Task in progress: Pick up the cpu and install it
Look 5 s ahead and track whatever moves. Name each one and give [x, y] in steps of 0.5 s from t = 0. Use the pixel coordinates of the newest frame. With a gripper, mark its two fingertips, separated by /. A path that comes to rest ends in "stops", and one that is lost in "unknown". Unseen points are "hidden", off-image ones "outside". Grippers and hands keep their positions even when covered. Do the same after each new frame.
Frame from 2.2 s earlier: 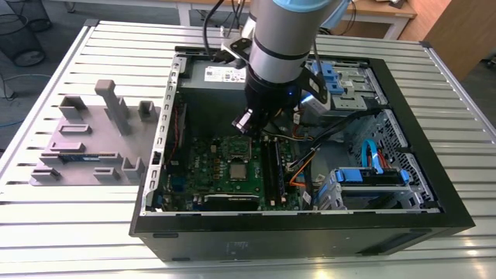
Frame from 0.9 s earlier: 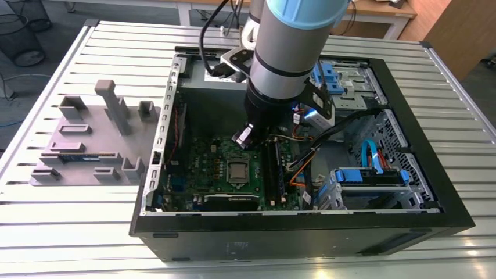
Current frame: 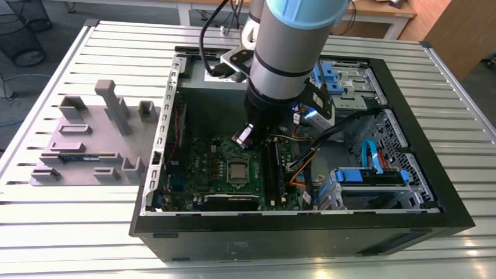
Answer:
gripper: [258, 155]/[258, 156] [258, 155]/[258, 155] [258, 152]/[258, 152] [257, 149]/[257, 150] [257, 149]/[257, 149] [257, 148]/[257, 149] [256, 149]/[256, 150] [252, 152]/[252, 152] [248, 153]/[247, 153] stops

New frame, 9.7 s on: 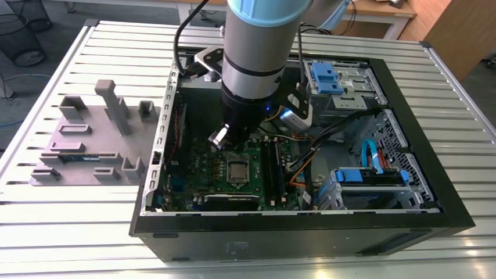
gripper: [240, 156]/[240, 156] [240, 154]/[240, 154] [240, 152]/[240, 152] [240, 150]/[240, 150] [240, 149]/[240, 150] [241, 149]/[240, 150] [242, 149]/[242, 149] [245, 149]/[244, 149] stops

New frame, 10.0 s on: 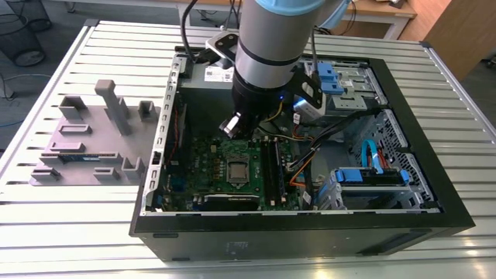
gripper: [248, 143]/[248, 143] [252, 142]/[252, 142] [255, 139]/[255, 139] [257, 136]/[257, 136] stops

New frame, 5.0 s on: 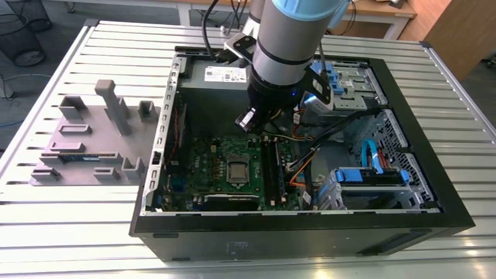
gripper: [260, 138]/[259, 138] [259, 137]/[259, 137] [259, 138]/[259, 138] [259, 139]/[259, 140] [259, 142]/[259, 142] [258, 145]/[258, 145] [258, 148]/[257, 148] [258, 150]/[257, 150] [258, 152]/[258, 153] [258, 155]/[257, 155] [257, 156]/[257, 157]

